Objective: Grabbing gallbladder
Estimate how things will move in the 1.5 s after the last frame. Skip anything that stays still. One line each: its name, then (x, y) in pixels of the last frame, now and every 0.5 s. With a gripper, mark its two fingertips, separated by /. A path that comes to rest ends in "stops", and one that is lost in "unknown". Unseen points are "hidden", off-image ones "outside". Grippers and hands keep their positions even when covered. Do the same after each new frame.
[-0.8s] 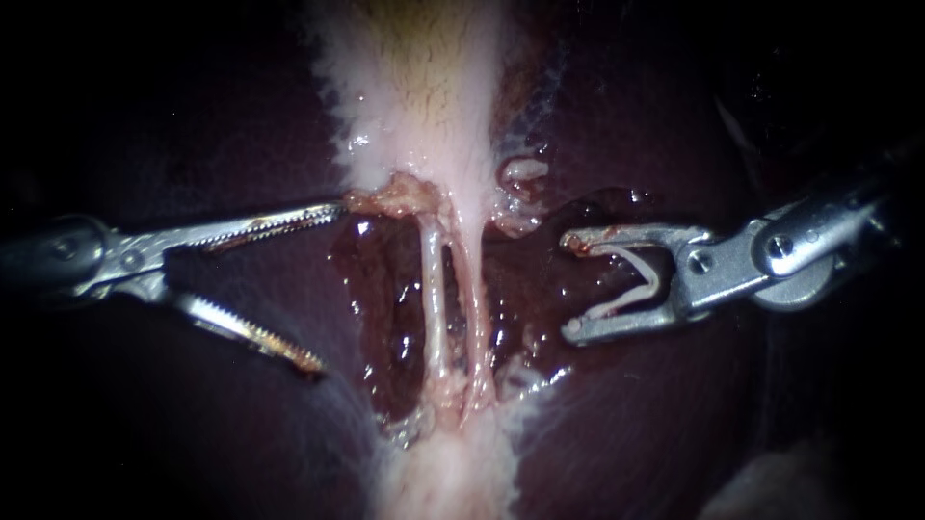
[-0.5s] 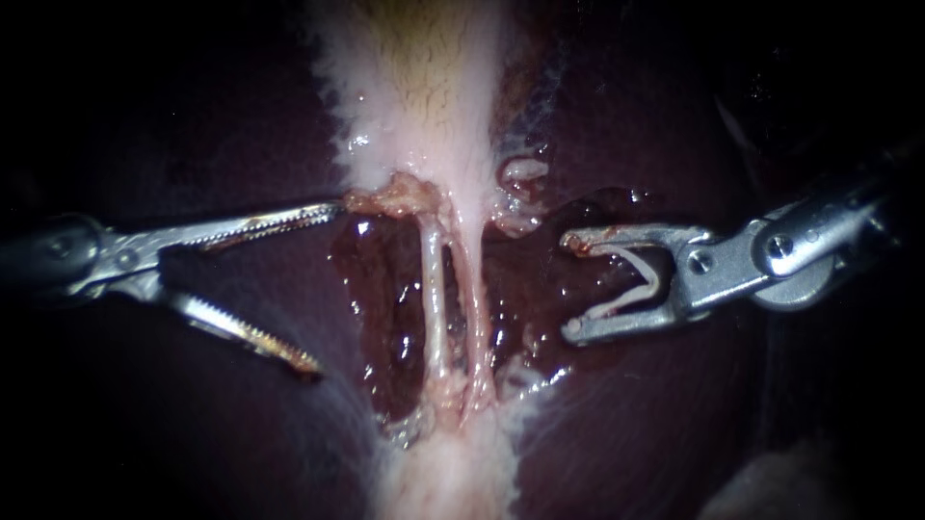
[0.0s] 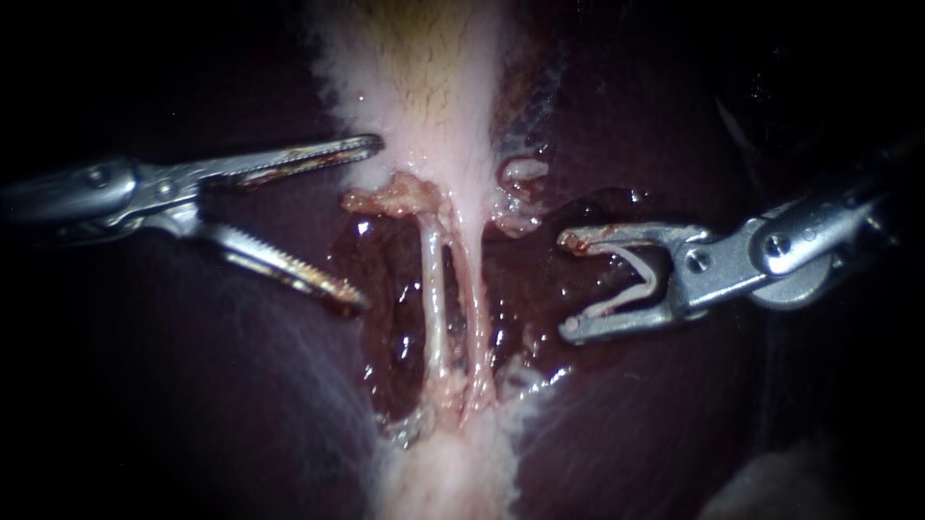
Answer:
left gripper: (382, 143)/(363, 305) (416, 165)/(403, 254) (396, 163)/(390, 219) (376, 162)/(377, 183)

